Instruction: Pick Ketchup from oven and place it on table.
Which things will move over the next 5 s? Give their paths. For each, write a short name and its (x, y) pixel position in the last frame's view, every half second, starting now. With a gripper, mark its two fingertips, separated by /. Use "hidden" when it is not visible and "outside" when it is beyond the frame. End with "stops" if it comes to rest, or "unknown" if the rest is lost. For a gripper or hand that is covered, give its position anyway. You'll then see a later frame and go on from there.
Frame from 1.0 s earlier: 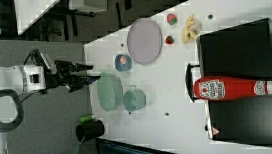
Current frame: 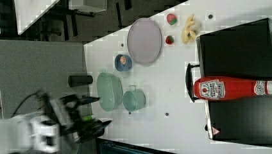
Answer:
red ketchup bottle: (233, 88) (233, 88) (233, 88) (236, 88) (238, 87) (197, 80) (150, 75) (151, 88) (167, 91) (173, 87) (171, 84)
black robot gripper: (100, 99)/(112, 121) (144, 83)/(157, 109) (187, 69)/(199, 98) (200, 72)/(207, 97) (210, 75)/(214, 96) (174, 73)/(179, 91) (131, 72)/(137, 88) (135, 84)/(140, 98) (154, 86)/(158, 98) (160, 82)/(164, 97) (155, 79)/(160, 97)

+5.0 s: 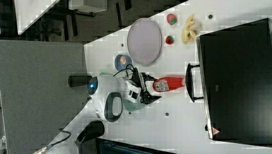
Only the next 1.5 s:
black robot gripper: (156, 80)/(162, 97) (134, 77)/(139, 96) (111, 75)/(117, 96) (88, 72)/(95, 95)

